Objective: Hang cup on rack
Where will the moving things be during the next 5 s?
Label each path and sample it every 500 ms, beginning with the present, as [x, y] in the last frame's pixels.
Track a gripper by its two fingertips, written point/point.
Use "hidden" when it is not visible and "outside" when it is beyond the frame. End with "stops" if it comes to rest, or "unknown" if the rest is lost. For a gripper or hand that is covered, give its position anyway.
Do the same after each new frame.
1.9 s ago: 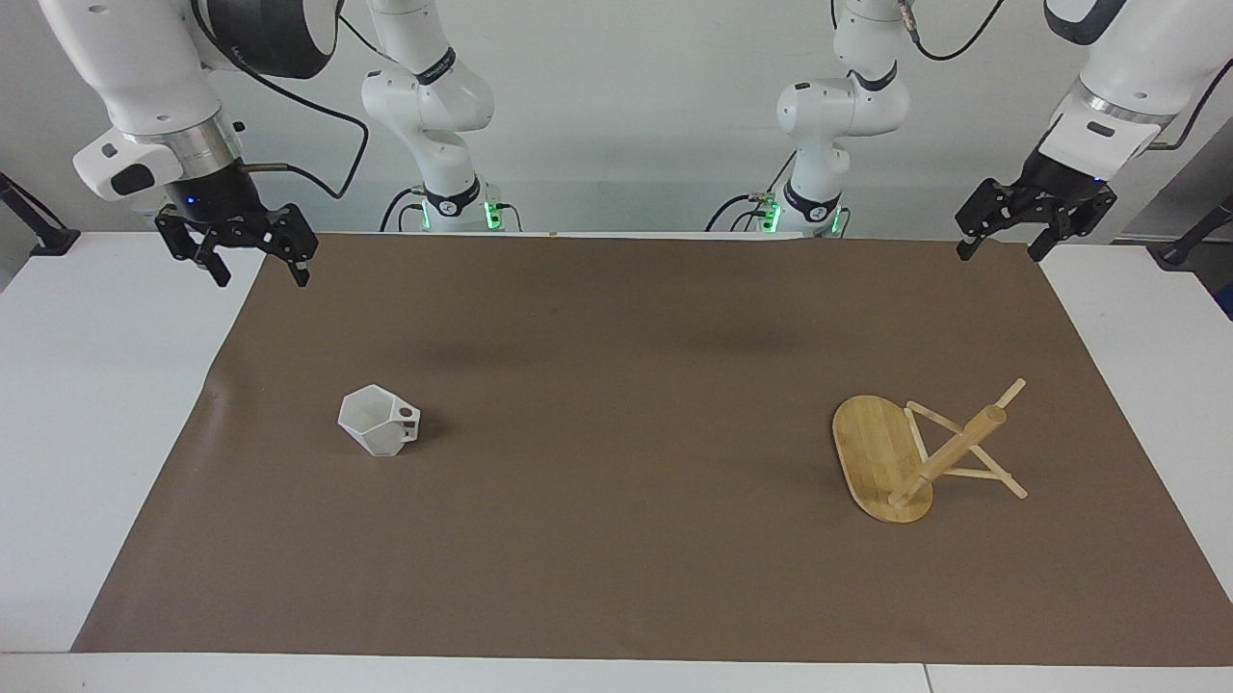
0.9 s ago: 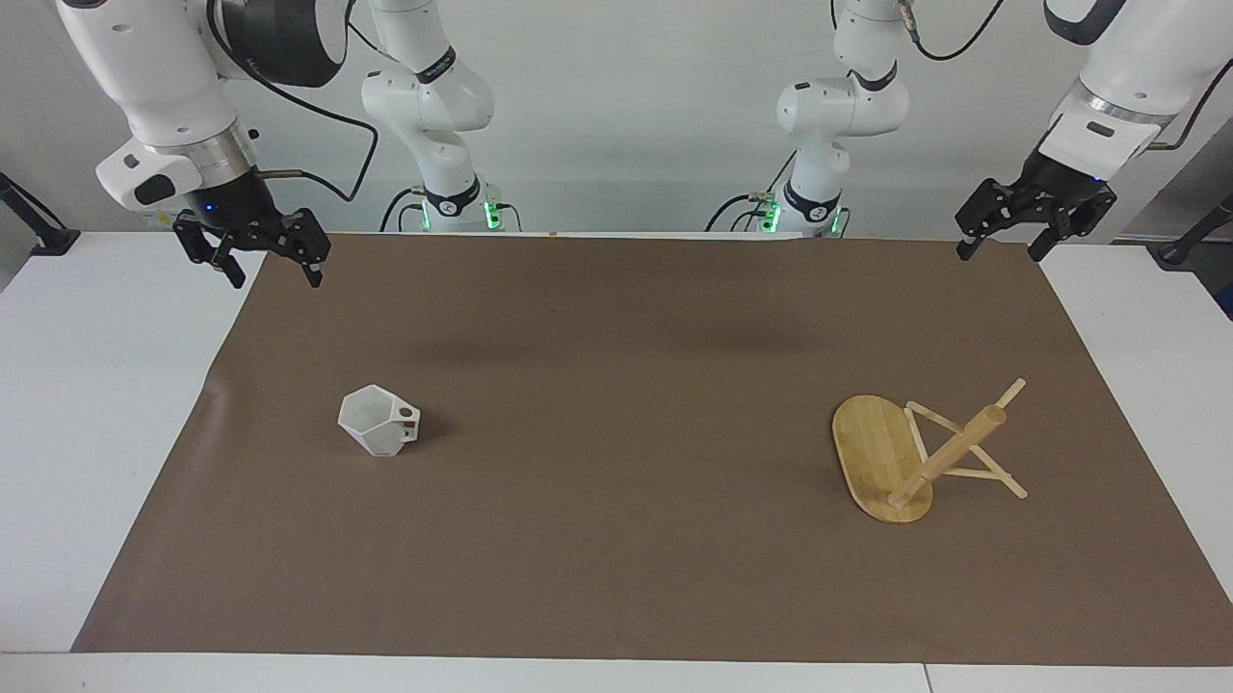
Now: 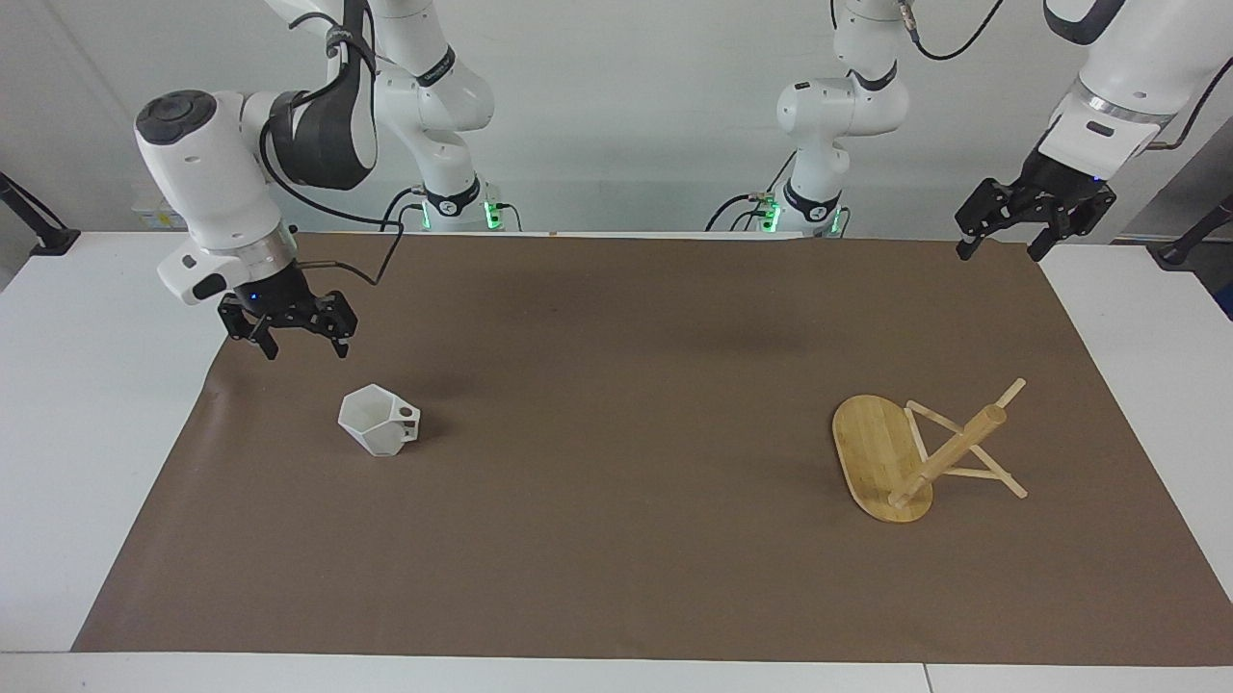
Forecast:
white faceted cup: [380, 420] [380, 420] [380, 420] [379, 420] [378, 423] [378, 423] [379, 408] [374, 363] [415, 317] [534, 287] [601, 276]
robot's right gripper: [285, 382]/[349, 380] [299, 411]/[360, 409] [310, 423]/[368, 422] [327, 428]/[359, 427] [343, 428]/[346, 428] [344, 425]/[347, 425] [337, 405]/[340, 405] [335, 359]/[339, 359] [400, 313]/[403, 312] [497, 299]/[500, 297] [565, 290]/[567, 289]

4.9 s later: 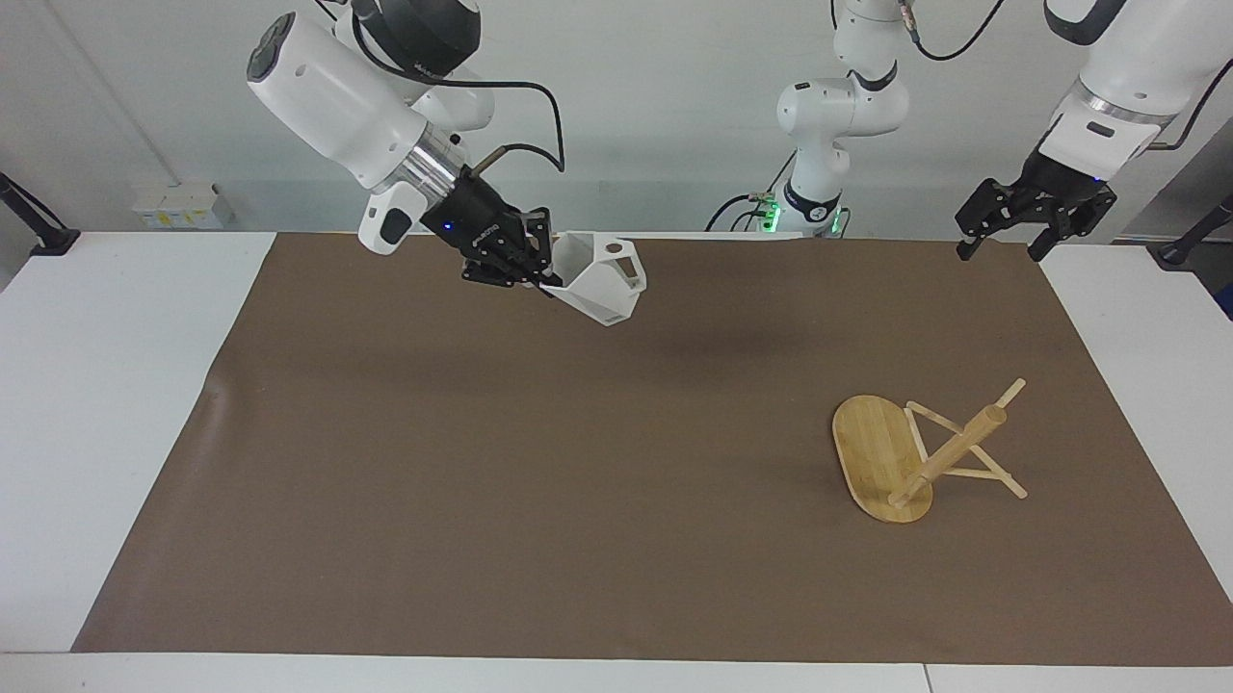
white faceted cup: [595, 277] [647, 264] [688, 249] [712, 246] [728, 248] [742, 250] [753, 253] stops
robot's left gripper: [967, 253]/[1035, 253] [967, 253]/[1034, 253] [927, 258]/[999, 265] [860, 258]/[924, 290] [817, 237]/[864, 283] [796, 223]/[830, 276] [780, 234]/[810, 289] [768, 230]/[796, 285] [761, 246]/[797, 300] [753, 245]/[789, 299] [752, 252]/[783, 297]
robot's right gripper: [557, 290]/[560, 289] [617, 280]/[620, 278] [655, 265]/[658, 263] [669, 266]/[672, 264] [702, 266]/[704, 265] [707, 265]/[710, 263] [720, 268]/[723, 267] stops

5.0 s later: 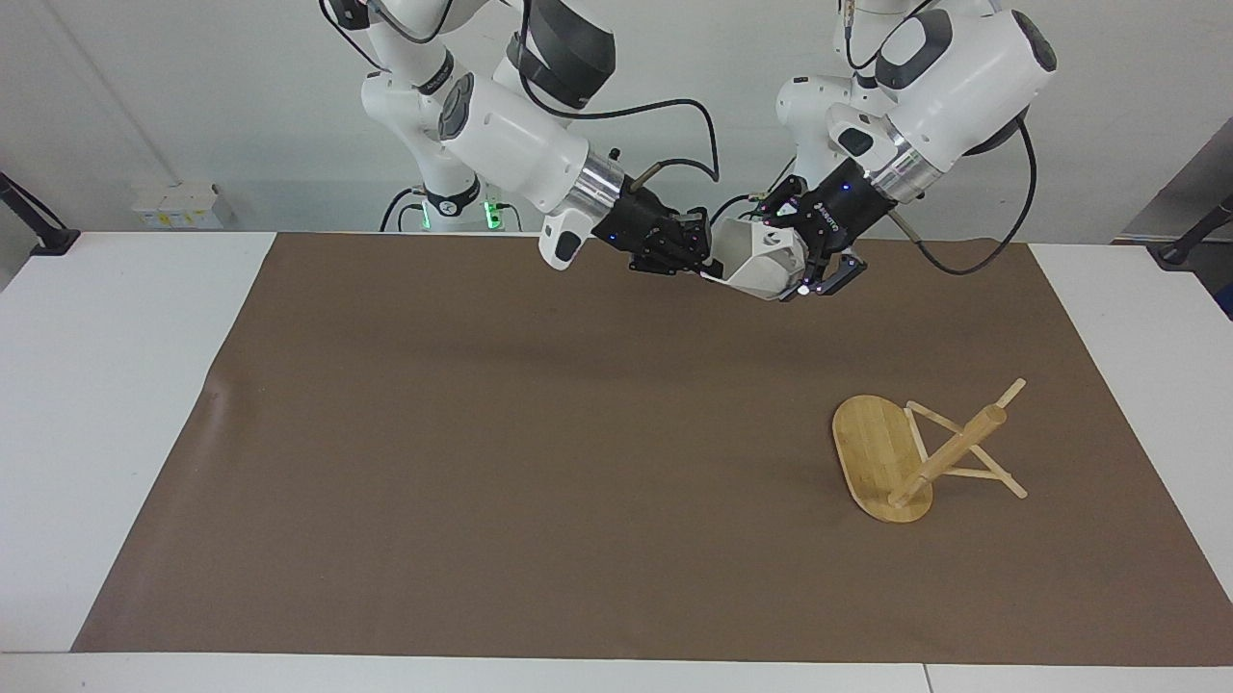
white faceted cup: [757, 258] [757, 258] [750, 265] [750, 268] [752, 270] [756, 290] [785, 314] [812, 336] [869, 369] [871, 398] [873, 408]
robot's left gripper: [752, 252]/[783, 297] [752, 252]/[783, 297] [753, 254]/[782, 296] [754, 255]/[784, 297] [758, 257]/[788, 299] [769, 265]/[802, 304] [790, 280]/[832, 312] [813, 311]/[862, 331] [849, 339]/[902, 349] [842, 369]/[894, 377] [842, 378]/[894, 386]
robot's right gripper: [716, 274]/[719, 273] [717, 274]/[719, 273] [708, 276]/[733, 264] [690, 277]/[741, 250] [687, 282]/[738, 251] [675, 288]/[727, 253] [634, 317]/[694, 284] [512, 376]/[580, 349] [409, 399]/[480, 372] [383, 394]/[454, 369] [329, 387]/[401, 365]

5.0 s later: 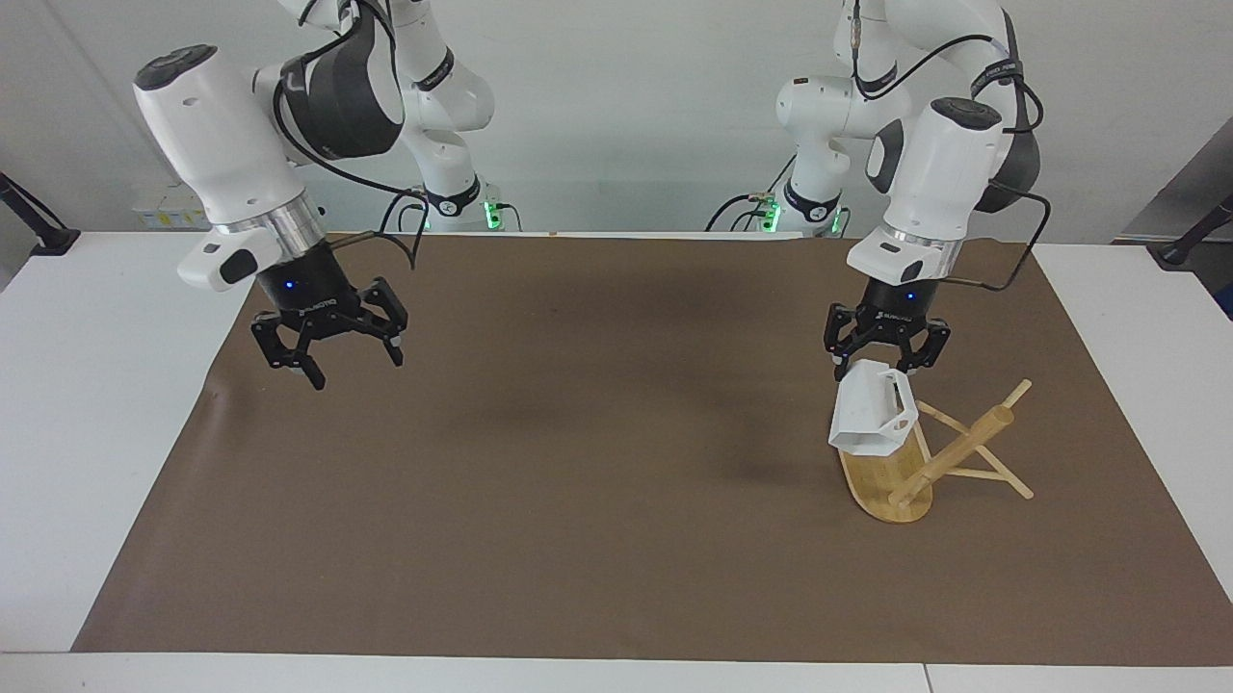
white faceted cup: [873, 408] [877, 408] [882, 400] [894, 412] [909, 421] [918, 423] [922, 453] stops
robot's left gripper: [842, 379]/[894, 386] [846, 379]/[898, 385] [848, 371]/[900, 376] [856, 383]/[908, 386] [872, 394]/[924, 396] [881, 397]/[931, 398] [881, 379]/[947, 378] [910, 316]/[978, 316] [948, 274]/[1021, 276] [957, 252]/[1027, 255] [957, 255]/[1027, 257]
robot's right gripper: [327, 385]/[399, 364] [260, 336]/[336, 322] [255, 318]/[329, 310] [242, 313]/[316, 308] [247, 304]/[318, 303] [246, 304]/[317, 303] [246, 304]/[317, 303] [239, 302]/[311, 301] [227, 299]/[297, 301] [215, 297]/[286, 300] [216, 297]/[286, 300]

